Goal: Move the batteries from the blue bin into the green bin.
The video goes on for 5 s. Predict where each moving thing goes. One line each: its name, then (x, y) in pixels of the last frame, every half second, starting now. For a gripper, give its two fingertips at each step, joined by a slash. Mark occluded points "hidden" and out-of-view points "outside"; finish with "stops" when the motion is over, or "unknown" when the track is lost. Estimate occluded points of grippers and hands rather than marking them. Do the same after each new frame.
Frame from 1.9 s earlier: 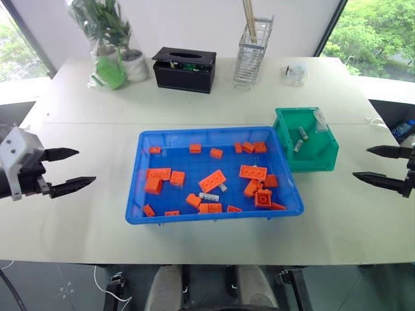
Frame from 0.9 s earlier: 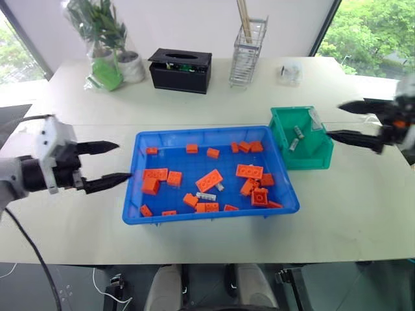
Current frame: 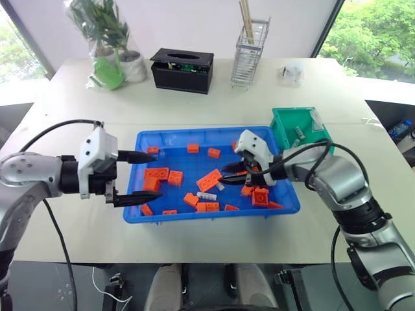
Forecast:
gray brick-shaped battery: (208, 196) (207, 196) (207, 193) (223, 185) (295, 140) hidden hidden hidden (311, 160) (311, 160) hidden
gray brick-shaped battery: (220, 185) (220, 185) hidden (222, 180) (222, 180) (222, 180) (222, 180) (220, 182) (270, 136) (301, 142) hidden
long orange brick: (211, 181) (210, 180) (210, 175) (209, 168) (209, 168) (209, 168) (209, 168) (207, 170) stops
left gripper: (156, 159)/(163, 194) (165, 163)/(169, 198) (167, 166)/(170, 200) (167, 165)/(170, 197) (172, 162)/(175, 193) (173, 160)/(176, 191) (174, 160)/(177, 191) (173, 155)/(178, 187) stops
right gripper: (221, 170)/(218, 180) (214, 186)/(212, 194) (211, 190)/(210, 197) (226, 183)/(224, 188) (298, 139)/(295, 144) (267, 128)/(263, 138) (233, 164)/(230, 176) (220, 178)/(217, 187) (273, 135)/(269, 141) (312, 127)/(298, 142) (270, 147)/(263, 170)

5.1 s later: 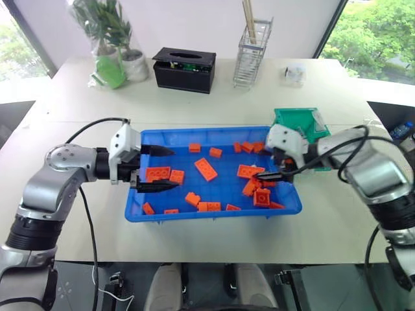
gray brick-shaped battery: hidden hidden (265, 170) (265, 170) (264, 170) (270, 169) (269, 169) (268, 167) (266, 165) (264, 150) (291, 123)
long orange brick: (251, 172) (250, 170) (206, 159) (196, 176) (196, 176) (202, 176) stops
left gripper: (175, 153)/(180, 185) (172, 150)/(176, 181) (174, 144)/(179, 175) (175, 145)/(180, 175) (175, 144)/(181, 174) (174, 143)/(180, 173) (178, 139)/(184, 170) (179, 139)/(185, 169) (180, 139)/(186, 169) (179, 138)/(185, 168) (170, 134)/(178, 162)
right gripper: (258, 152)/(253, 176) (254, 163)/(250, 176) (214, 152)/(210, 163) (232, 144)/(234, 163) (261, 163)/(265, 178) (267, 165)/(271, 175) (266, 167)/(271, 174) (264, 165)/(270, 171) (263, 163)/(269, 169) (263, 148)/(266, 155) (294, 109)/(284, 125)

